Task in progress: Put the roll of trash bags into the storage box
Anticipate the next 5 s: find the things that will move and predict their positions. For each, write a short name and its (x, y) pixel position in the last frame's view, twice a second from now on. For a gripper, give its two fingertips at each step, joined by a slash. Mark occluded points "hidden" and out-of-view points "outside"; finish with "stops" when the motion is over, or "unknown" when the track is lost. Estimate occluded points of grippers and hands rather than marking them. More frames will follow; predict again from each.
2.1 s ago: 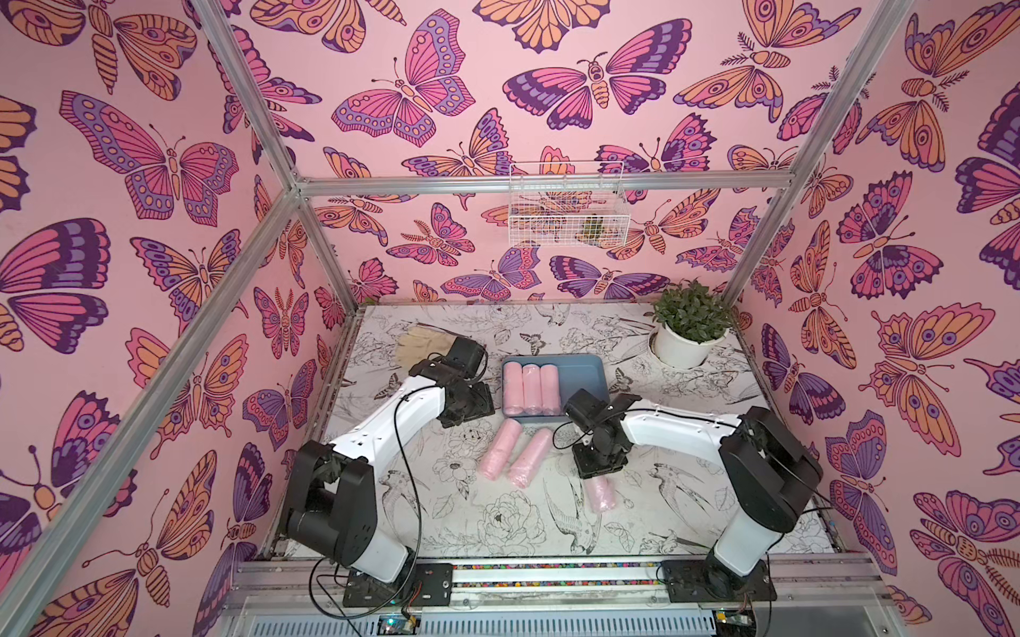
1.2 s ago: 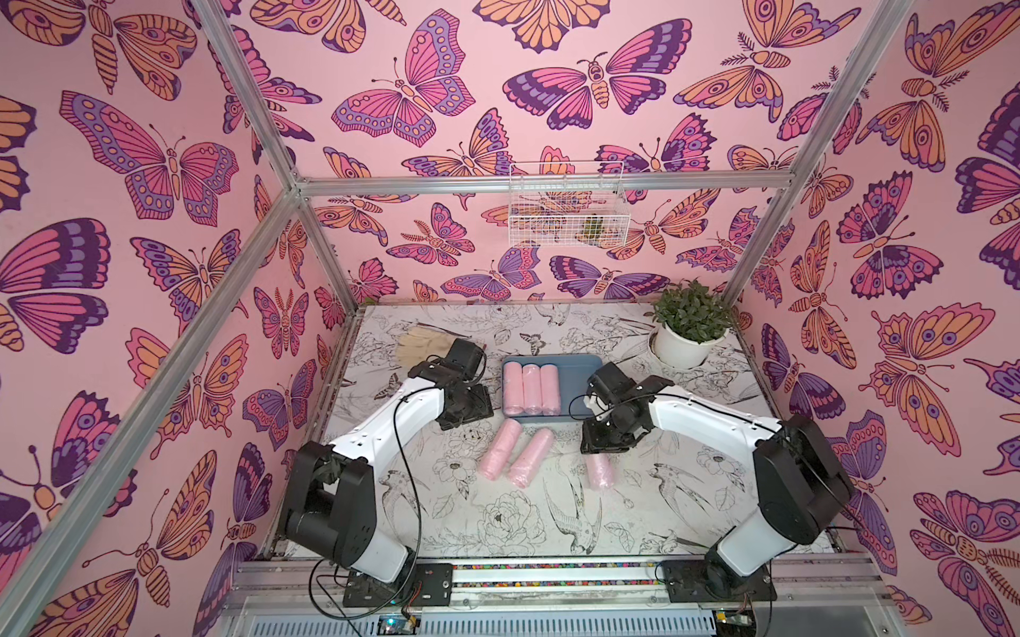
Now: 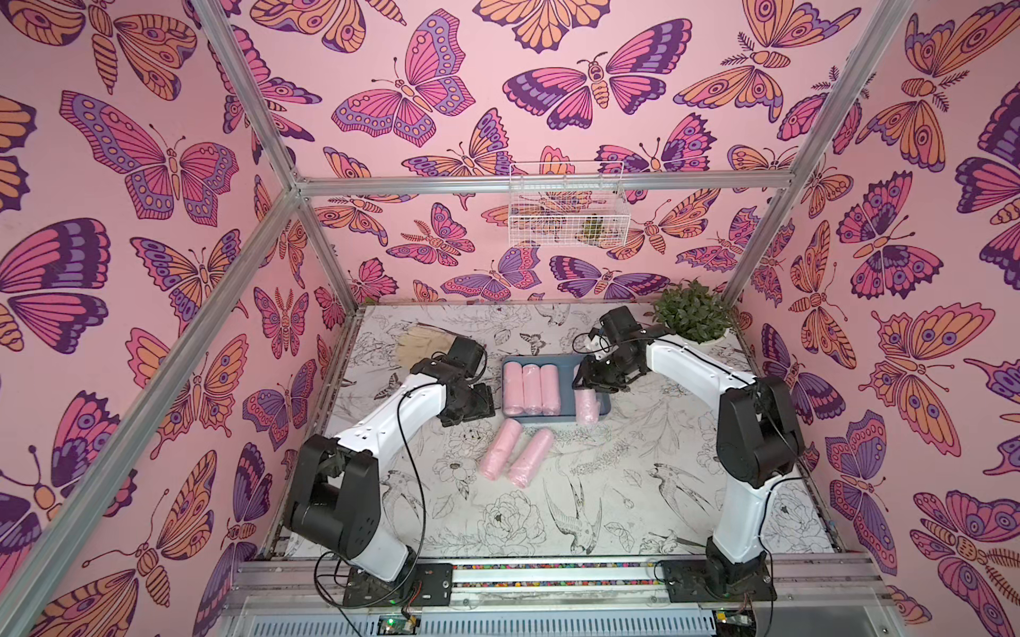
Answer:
pink trash bag roll: (585, 397) (579, 389) (574, 390) stops

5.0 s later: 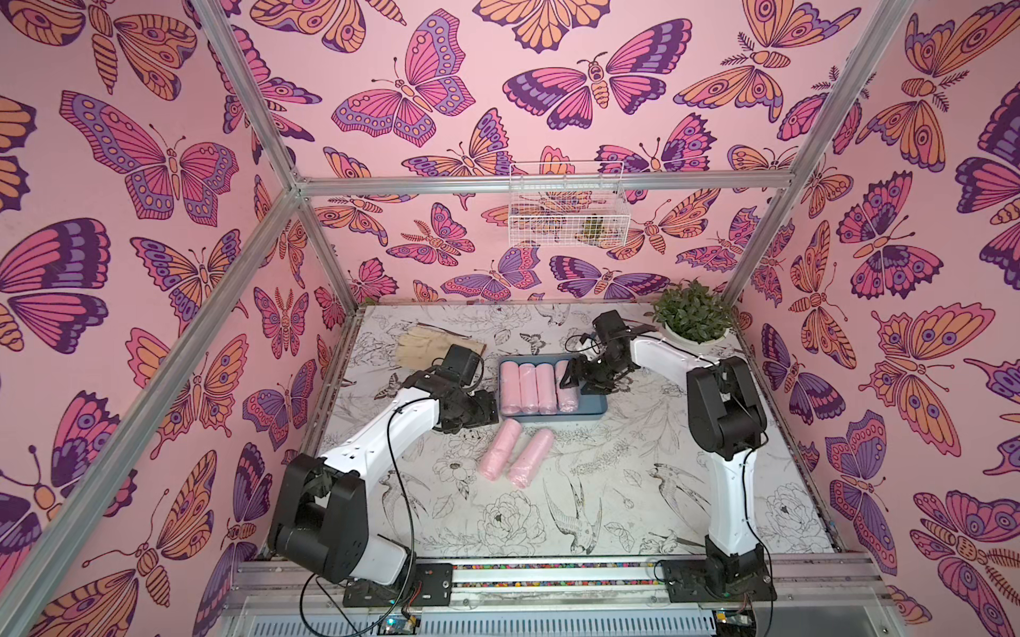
pink trash bag roll: (500, 449) (500, 449) (500, 449) (500, 449) (500, 449) (501, 444) (520, 410) (543, 384) (567, 376) (582, 380) (589, 385)
left gripper: (480, 425)/(496, 417) (484, 433)/(505, 427) (491, 441)/(515, 441) (491, 445)/(517, 450) (489, 447)/(514, 453) (493, 439)/(513, 444) (510, 407)/(531, 409) (533, 381)/(554, 380) (556, 374)/(578, 370) (571, 381)/(592, 375) (575, 385)/(598, 377)
right gripper: (559, 385)/(582, 392) (561, 366)/(583, 374) (577, 384)/(599, 393) (581, 386)/(605, 397) (585, 388)/(608, 400) (592, 386)/(614, 399) (602, 383)/(624, 395) (615, 379)/(636, 393) (625, 378)/(646, 394) stops

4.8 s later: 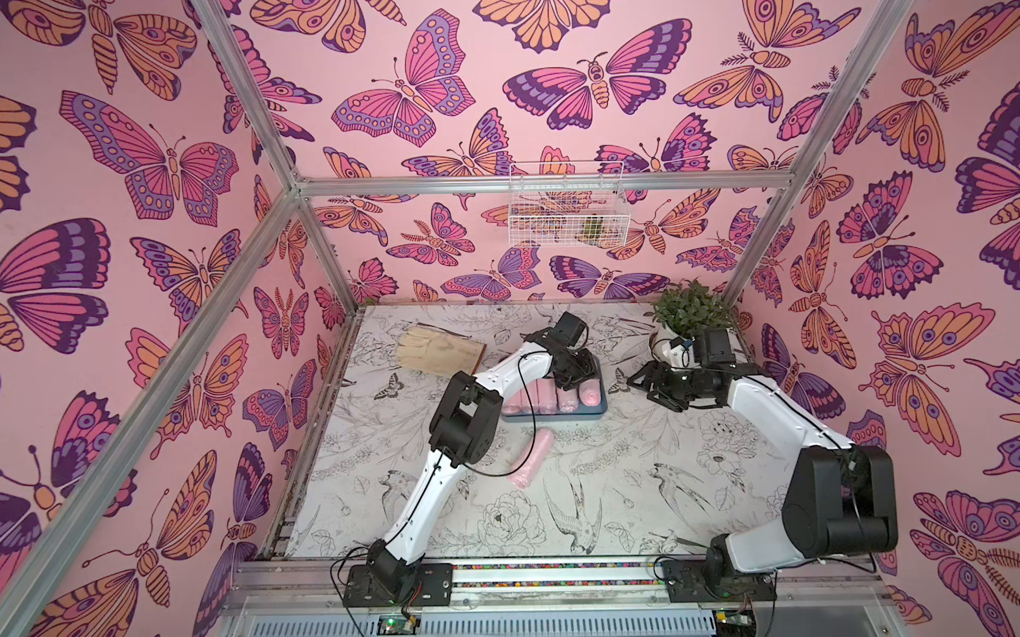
left gripper: (575, 384)/(596, 377) (576, 385)/(600, 376) (577, 380)/(603, 368) (556, 377)/(582, 367) (525, 403)/(548, 396) (483, 423)/(502, 413) (465, 437)/(483, 426) stops
right gripper: (626, 381)/(647, 397) (628, 382)/(649, 398) (629, 382)/(650, 399) (630, 383)/(650, 401) (607, 395)/(629, 409) (560, 432)/(585, 440) (526, 442)/(556, 447) (521, 449)/(550, 453) (519, 459)/(544, 454) (531, 461)/(557, 451) (532, 464)/(560, 453)

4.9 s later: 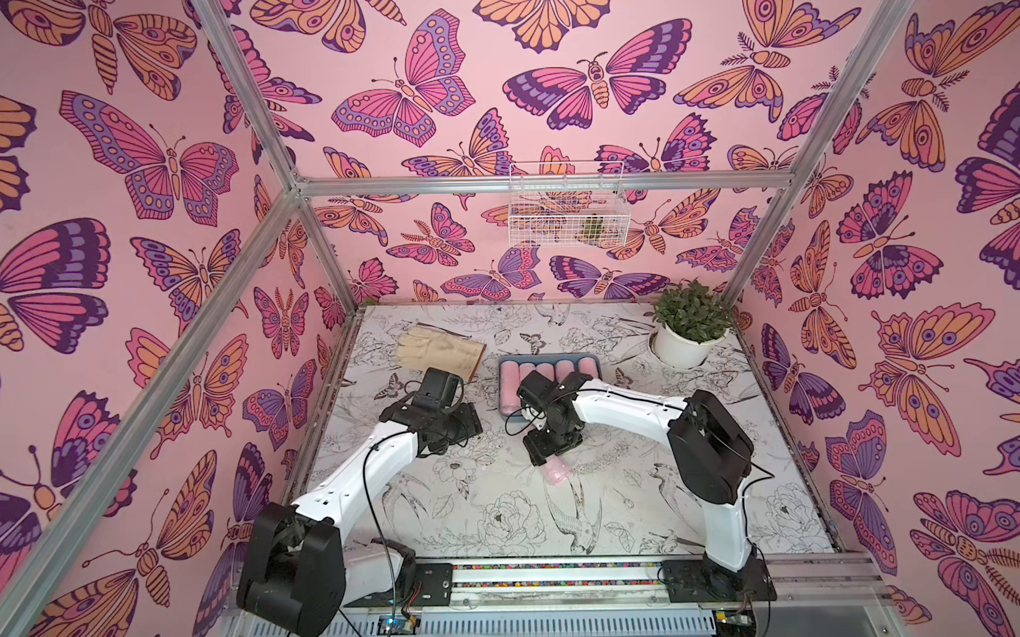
pink trash bag roll: (547, 457) (548, 457) (548, 457) (548, 455) (550, 446) (560, 426) (576, 396) (585, 376) stops
right gripper: (532, 463)/(559, 452) (532, 466)/(561, 454) (534, 467)/(560, 455) (535, 465)/(559, 454) (537, 454)/(562, 444) (546, 431)/(571, 425) (565, 397)/(588, 395) (574, 375)/(596, 375) (571, 379)/(593, 379) (569, 381)/(593, 382) (582, 366)/(599, 368)

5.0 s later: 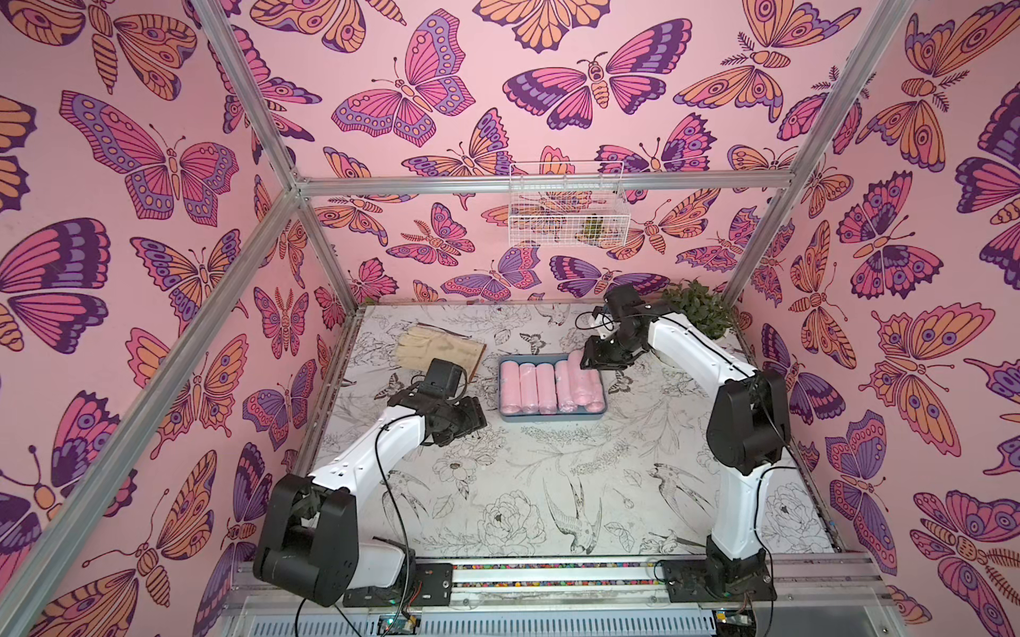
left gripper: (469, 433)/(486, 422) (469, 433)/(486, 422) (469, 433)/(486, 422) (469, 433)/(486, 422) (468, 433)/(485, 422) (462, 430)/(479, 419) (428, 414)/(447, 410) (405, 408)/(431, 404) (402, 401)/(431, 397) (402, 394)/(432, 390) (402, 392)/(432, 387)
right gripper: (582, 366)/(599, 368) (581, 369)/(594, 371) (579, 372)/(591, 373) (579, 373)/(590, 374) (579, 373)/(590, 374) (584, 367)/(596, 370) (625, 375)/(635, 382) (668, 400)/(681, 402) (680, 407)/(695, 404) (682, 401)/(698, 398) (683, 394)/(700, 393)

